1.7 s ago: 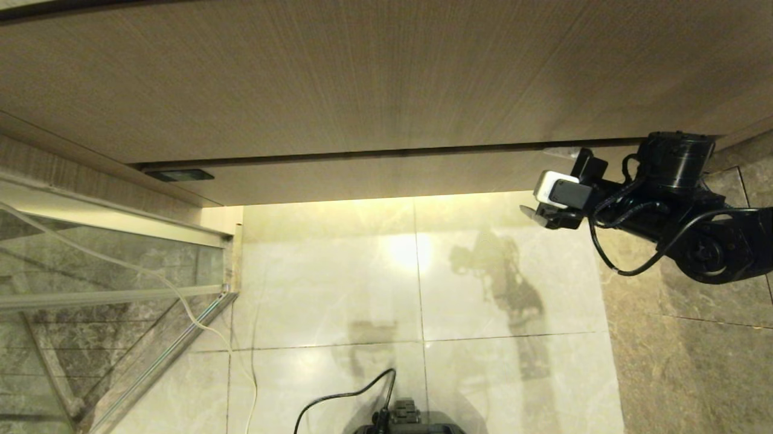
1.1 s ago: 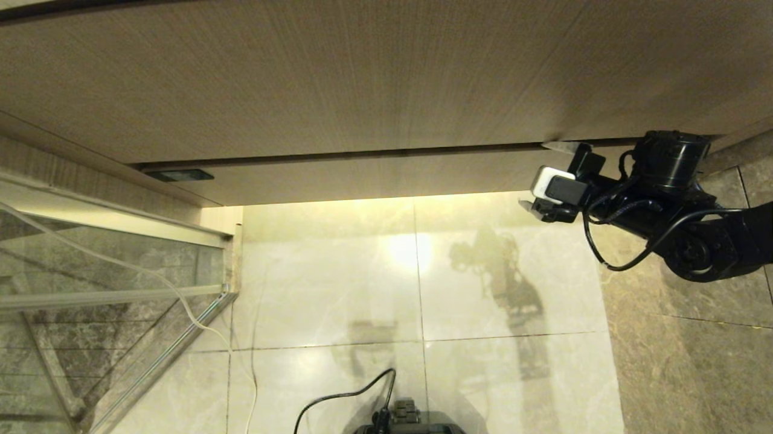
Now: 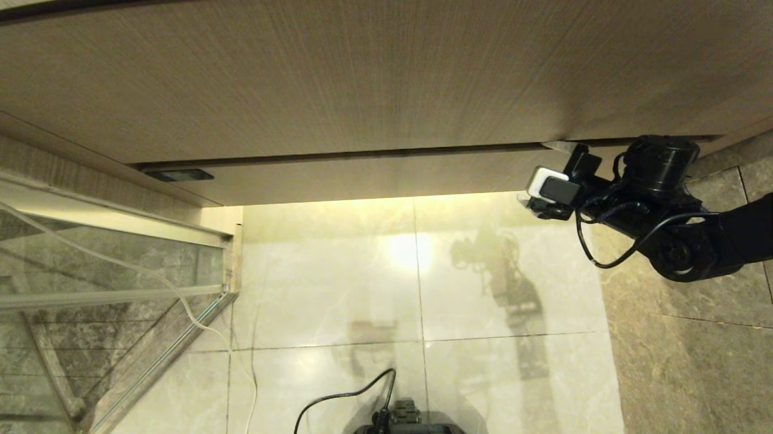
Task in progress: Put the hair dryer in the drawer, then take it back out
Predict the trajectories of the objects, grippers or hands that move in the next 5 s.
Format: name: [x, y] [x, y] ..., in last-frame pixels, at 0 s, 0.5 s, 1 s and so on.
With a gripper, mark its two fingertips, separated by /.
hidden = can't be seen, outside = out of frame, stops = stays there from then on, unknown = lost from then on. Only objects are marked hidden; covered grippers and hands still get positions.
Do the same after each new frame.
light wooden drawer: [423, 175] [423, 175] [423, 175] [423, 177] [423, 180] [424, 183] [424, 186] [425, 193] [426, 204] [426, 206] [428, 212]
robot's right gripper: [516, 193]/[540, 141] [515, 196]/[538, 144] [516, 200]/[538, 150] [517, 211]/[536, 161] [520, 219]/[537, 169] [522, 225]/[538, 176] [523, 229]/[538, 179] [527, 240]/[540, 190] [528, 248]/[539, 198] [534, 257]/[543, 206] [541, 266]/[547, 213]

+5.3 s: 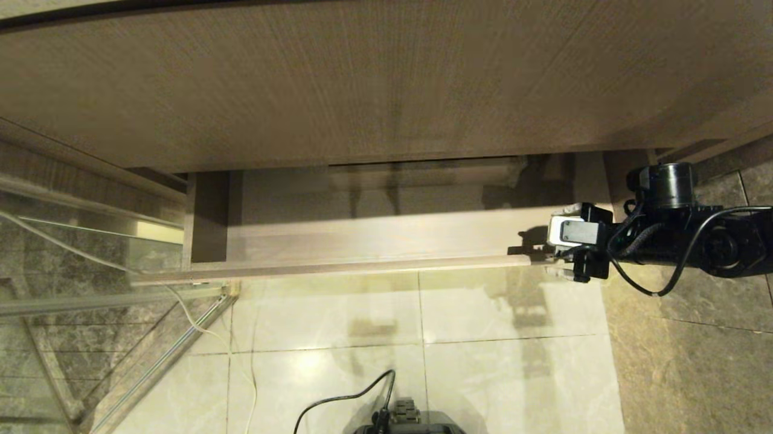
light wooden drawer: [429, 218] [429, 225] [430, 231] [431, 239] [431, 246] [432, 252] stops
robot's right gripper: [545, 270]/[550, 216] [571, 289]/[568, 228] [607, 303]/[602, 231] [633, 304]/[634, 226] [648, 313]/[649, 235] [658, 244]/[662, 222] [686, 275]/[685, 273] outside outside stops

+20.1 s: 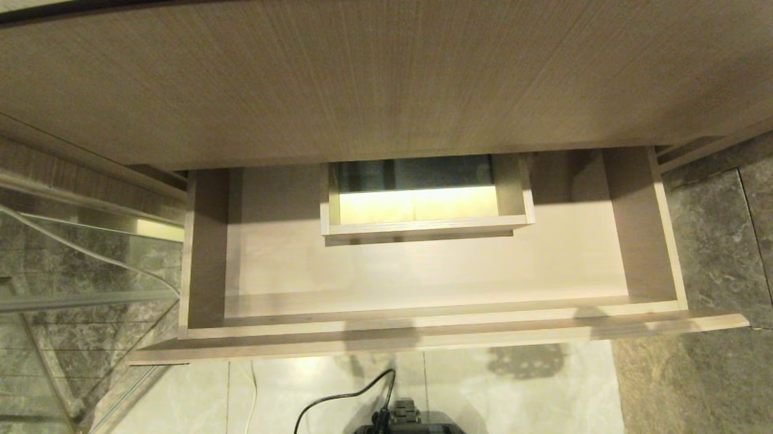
white hair dryer: hidden [765, 364] [749, 368] [734, 378] [675, 343] [625, 300] [577, 257] [564, 246] stops
robot's right gripper: outside outside outside outside outside outside outside outside [764, 353]/[765, 352] [686, 315]/[687, 314] [654, 315]/[655, 314]

